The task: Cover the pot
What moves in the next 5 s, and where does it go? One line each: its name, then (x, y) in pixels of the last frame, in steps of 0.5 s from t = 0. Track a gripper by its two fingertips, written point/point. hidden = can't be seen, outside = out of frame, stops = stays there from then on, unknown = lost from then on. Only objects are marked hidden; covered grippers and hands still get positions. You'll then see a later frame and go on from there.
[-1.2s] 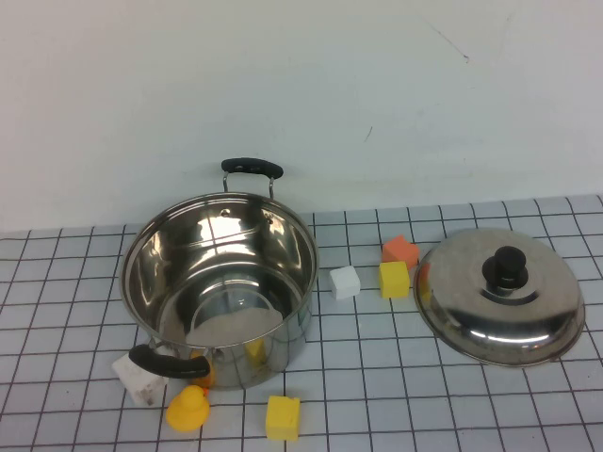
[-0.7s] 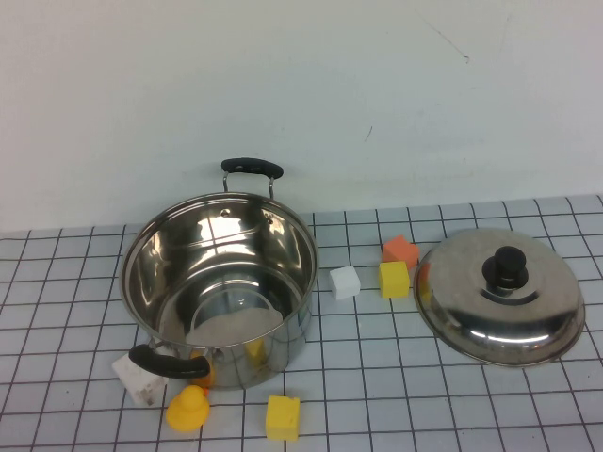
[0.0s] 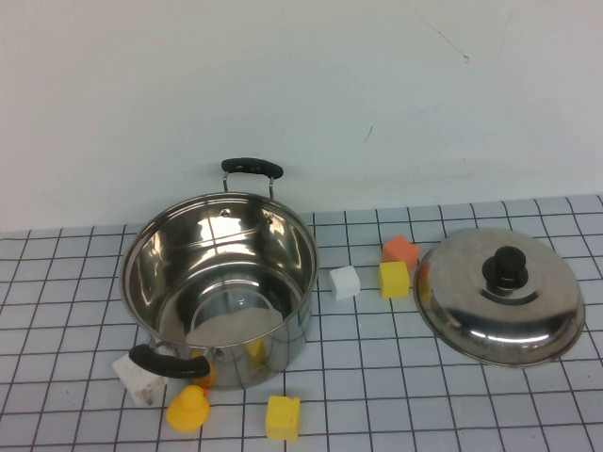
steel lid with black knob: (499, 297) (499, 297) (499, 297) (499, 297) (499, 297) (500, 297) (499, 252) (405, 228) (251, 236) (212, 267) (210, 265)
robot's right gripper: outside outside outside (505, 206)/(554, 191) (485, 235)/(529, 227) (480, 253)/(521, 249) (493, 240)/(520, 238) (439, 120)/(470, 109) (220, 185)/(245, 168) (176, 224)/(200, 206) (174, 226)/(199, 207)

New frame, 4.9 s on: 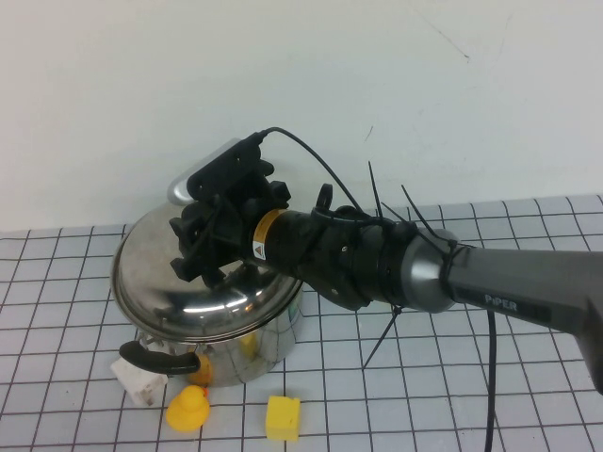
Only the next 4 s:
robot's right gripper: (175, 226)/(199, 207) (167, 204)/(207, 169) (295, 147)/(295, 147) (498, 278)/(498, 278) outside outside outside outside outside

